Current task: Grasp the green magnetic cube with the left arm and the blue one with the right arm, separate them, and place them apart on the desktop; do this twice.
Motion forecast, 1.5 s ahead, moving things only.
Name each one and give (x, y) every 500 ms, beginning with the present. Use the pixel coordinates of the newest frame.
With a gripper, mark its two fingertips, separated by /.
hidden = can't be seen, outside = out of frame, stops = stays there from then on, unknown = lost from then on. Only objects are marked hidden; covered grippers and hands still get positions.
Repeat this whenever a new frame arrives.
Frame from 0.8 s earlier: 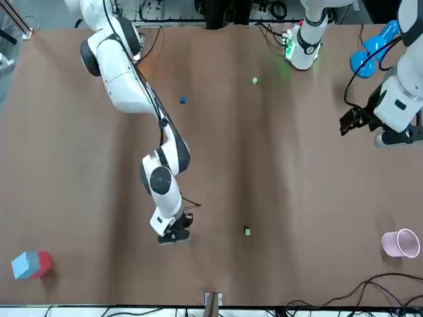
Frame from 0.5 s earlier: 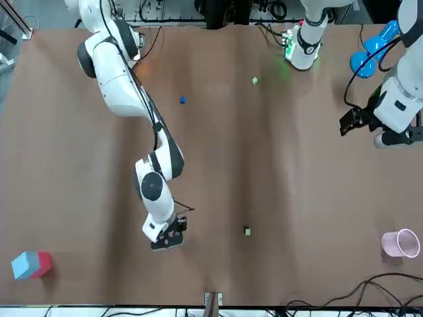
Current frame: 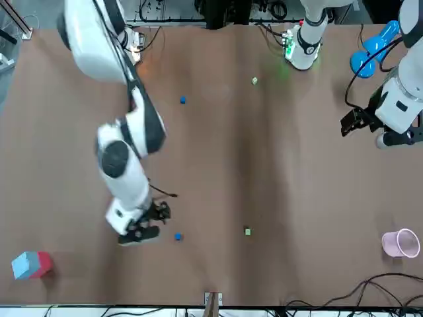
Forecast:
left gripper: (166, 221)/(165, 211) (115, 169)/(113, 155) (84, 134)/(81, 121) (72, 131)/(69, 118)

